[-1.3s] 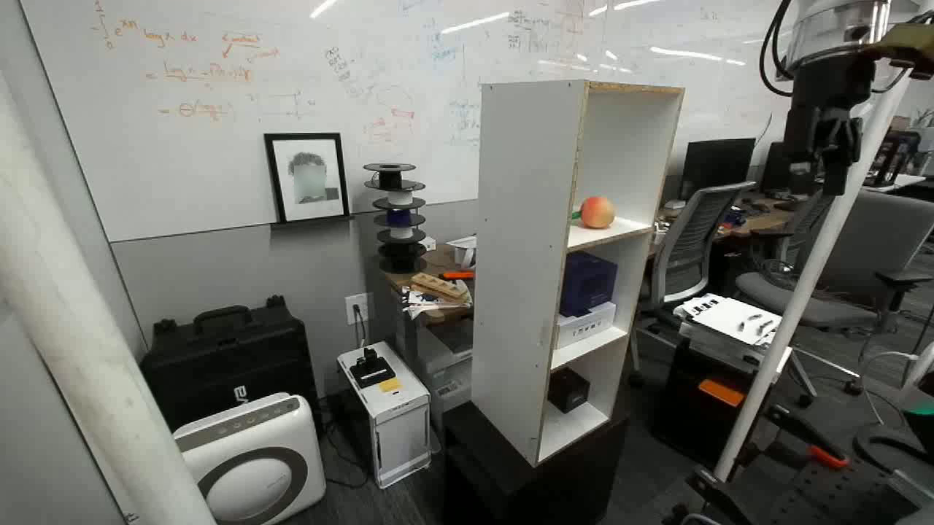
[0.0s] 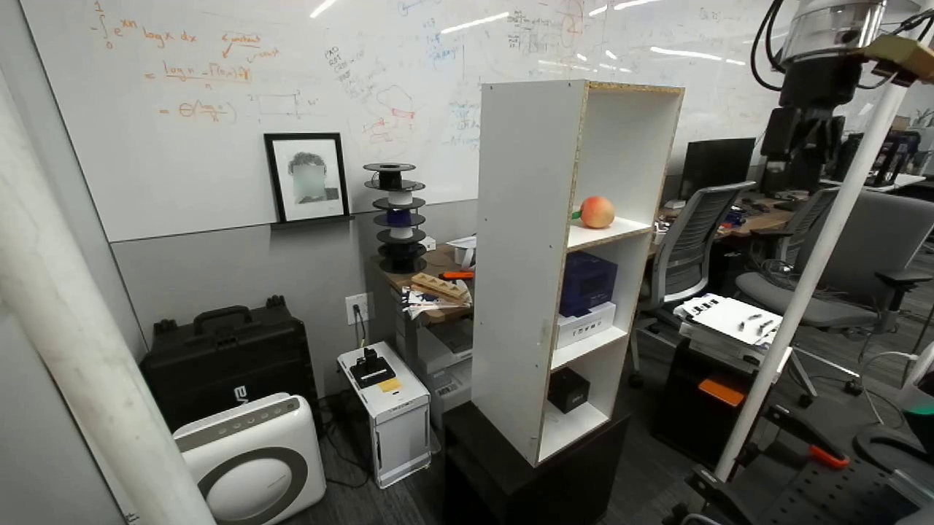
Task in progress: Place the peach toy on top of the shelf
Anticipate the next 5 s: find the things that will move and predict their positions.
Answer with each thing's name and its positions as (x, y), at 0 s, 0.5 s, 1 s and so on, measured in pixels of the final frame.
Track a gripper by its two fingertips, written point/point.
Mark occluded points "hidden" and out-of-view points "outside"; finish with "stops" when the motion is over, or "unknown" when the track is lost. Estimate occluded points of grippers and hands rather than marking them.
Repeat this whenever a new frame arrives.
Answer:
peach toy: (597, 213) (597, 213) (597, 213) (597, 213) (597, 213) (605, 213) (644, 207) (682, 129) (700, 4) (643, 36) (616, 54)
gripper: (806, 191)/(777, 192) (721, 187)/(694, 193) (647, 202)/(624, 212) (625, 199)/(603, 208) (613, 208)/(592, 216) (609, 212)/(592, 218) (657, 219)/(640, 223) (694, 141)/(672, 135) (713, 16)/outside (656, 49)/(628, 32) (627, 76)/(594, 59)

